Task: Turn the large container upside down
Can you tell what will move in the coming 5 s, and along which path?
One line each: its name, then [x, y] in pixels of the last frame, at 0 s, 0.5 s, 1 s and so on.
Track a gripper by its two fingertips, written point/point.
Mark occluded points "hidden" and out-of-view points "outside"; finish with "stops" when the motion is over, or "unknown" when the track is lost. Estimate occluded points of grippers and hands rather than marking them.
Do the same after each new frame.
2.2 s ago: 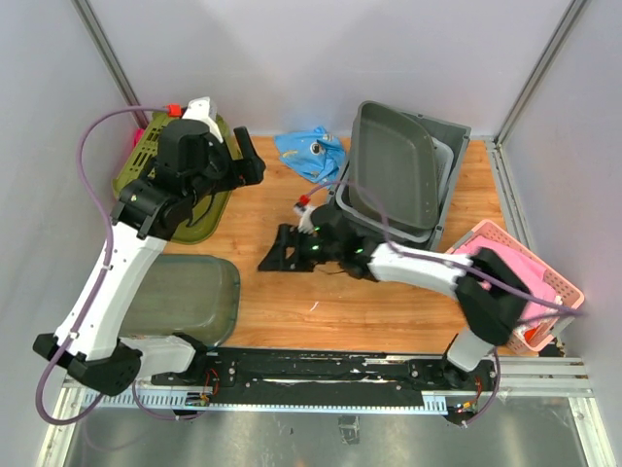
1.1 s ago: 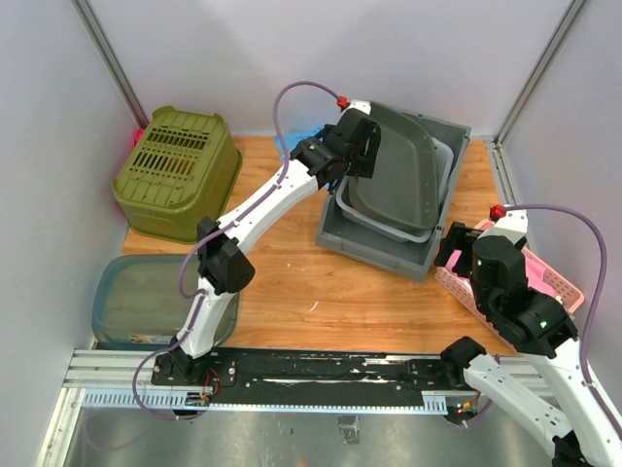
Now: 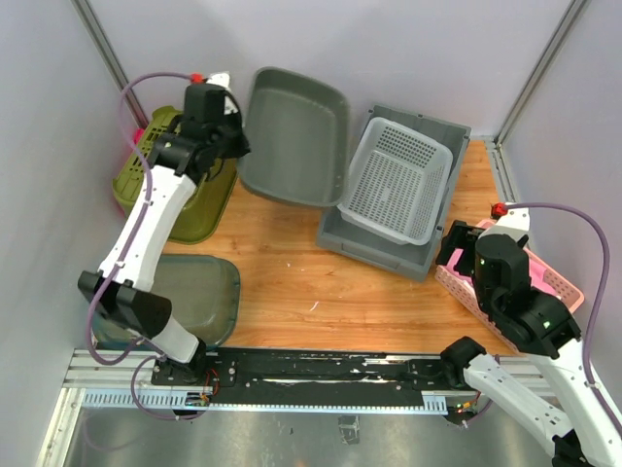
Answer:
dark grey tray: [294, 138] [283, 182] [282, 206] [279, 212] [279, 212] [279, 212] [279, 212] [293, 205] [321, 213] [319, 230] [308, 222]
white perforated basket: [395, 181] [398, 181] [400, 181] [403, 177] [429, 172] [454, 170] stops
large grey container: [394, 193] [398, 193] [400, 193] [403, 189] [426, 183] [450, 180] stops
robot's left gripper: [247, 144]/[249, 143] [238, 193]/[244, 192] [240, 188]/[272, 188] [257, 185]/[289, 186] [266, 189]/[298, 191] [272, 203]/[305, 207] [307, 234]/[335, 237] [327, 233]/[329, 233] [344, 229]/[345, 229] [315, 237]/[315, 236] [280, 223]/[287, 209]
robot's right gripper: [446, 238]/[484, 245] [436, 238]/[473, 244] [432, 233]/[468, 239] [448, 230]/[454, 231] [465, 233]/[469, 236] [458, 203]/[478, 224] [462, 220]/[490, 238] [474, 243]/[505, 259] [477, 241]/[508, 256] [476, 241]/[506, 256] [470, 242]/[500, 257]

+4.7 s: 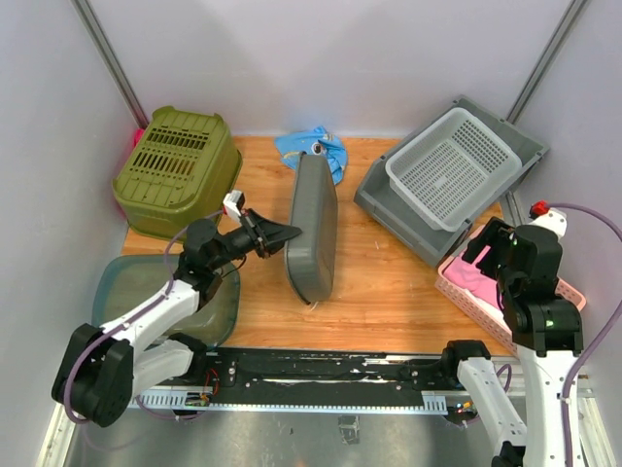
dark grey tray: [312, 228] [305, 217] [310, 228] [313, 233] [306, 228] [288, 196] [284, 188] stops
white perforated basket: [453, 169] [453, 169] [453, 169] [453, 169] [453, 169] [453, 169] [453, 169] [453, 169] [453, 169] [453, 168] [413, 173]
blue cloth: [312, 154] [312, 154] [312, 154] [312, 154] [312, 154] [314, 140] stops
robot's left gripper: [300, 231]/[300, 230] [265, 225]/[283, 206] [240, 221]/[271, 209] [324, 247]/[358, 255] [325, 248]/[353, 254] [295, 212]/[321, 212] [279, 204]/[307, 202] [277, 195]/[309, 192] [279, 215]/[310, 214] [271, 217]/[302, 216] [252, 194]/[287, 190]
robot's right gripper: [473, 242]/[503, 256] [466, 240]/[497, 255] [461, 237]/[492, 251] [449, 238]/[478, 249] [449, 238]/[478, 249] [450, 239]/[479, 250] [454, 241]/[484, 251] [420, 217]/[442, 217] [399, 202]/[421, 191] [407, 194]/[410, 191] [416, 149]/[421, 146]

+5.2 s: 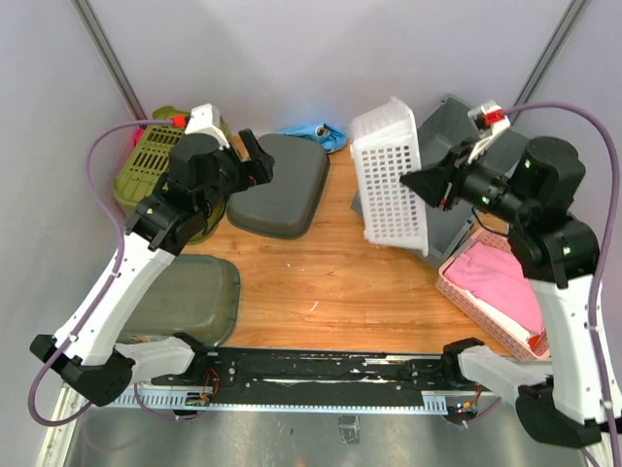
white perforated basket: [390, 176] [346, 236] [325, 283] [317, 303] [319, 310] stops
large grey container: [443, 180] [443, 180] [443, 180] [443, 180] [443, 180] [443, 180] [443, 180] [444, 179] [440, 175] [392, 164] [359, 155]
pink basket with pink cloth: [510, 292] [510, 292] [510, 292] [510, 292] [510, 292] [510, 292] [510, 292] [511, 298] [513, 306] stops
robot's left gripper: [234, 167]/[271, 157] [202, 146]/[240, 129] [209, 159]/[246, 143] [219, 172]/[255, 158] [233, 172]/[269, 161] [281, 243]/[315, 248] [284, 246]/[315, 253] [284, 248]/[314, 257] [279, 253]/[310, 261] [260, 238]/[295, 241] [250, 234]/[286, 234]
robot's right gripper: [402, 176]/[406, 174] [378, 206]/[378, 207] [371, 251]/[371, 253] [376, 273]/[390, 286] [409, 266]/[439, 272] [412, 197]/[444, 205] [388, 148]/[416, 159] [382, 157]/[391, 163] [388, 158]/[391, 160] [364, 129]/[366, 132] [360, 144]/[362, 146]

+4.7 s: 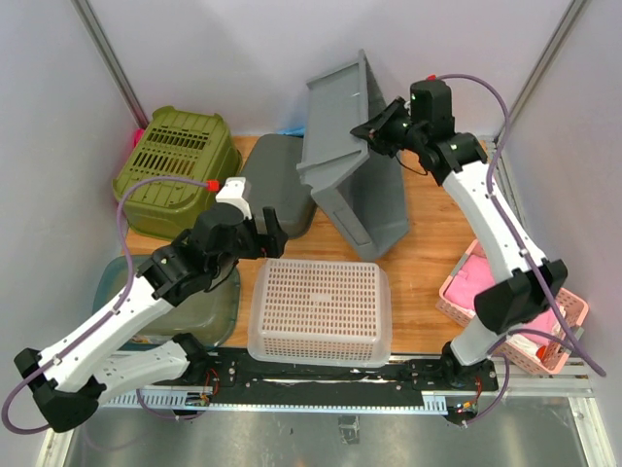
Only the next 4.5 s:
large grey container: [355, 158] [362, 152] [396, 159] [425, 168] [442, 173] [438, 178] [429, 192] [426, 198] stops
robot's left gripper: [251, 233]/[286, 234] [253, 236]/[288, 237] [260, 237]/[295, 239] [268, 236]/[303, 239] [272, 235]/[306, 239] [274, 234]/[309, 238] [275, 234]/[309, 238] [276, 233]/[310, 237] [270, 212]/[306, 214] [254, 220]/[289, 220]
robot's right gripper: [355, 130]/[358, 133] [370, 140]/[371, 142] [419, 157]/[417, 160] [468, 200]/[463, 203] [450, 207]/[439, 222] [437, 200]/[433, 224] [426, 212]/[431, 239] [431, 204]/[441, 227] [466, 195]/[499, 206] [479, 216]/[511, 235]

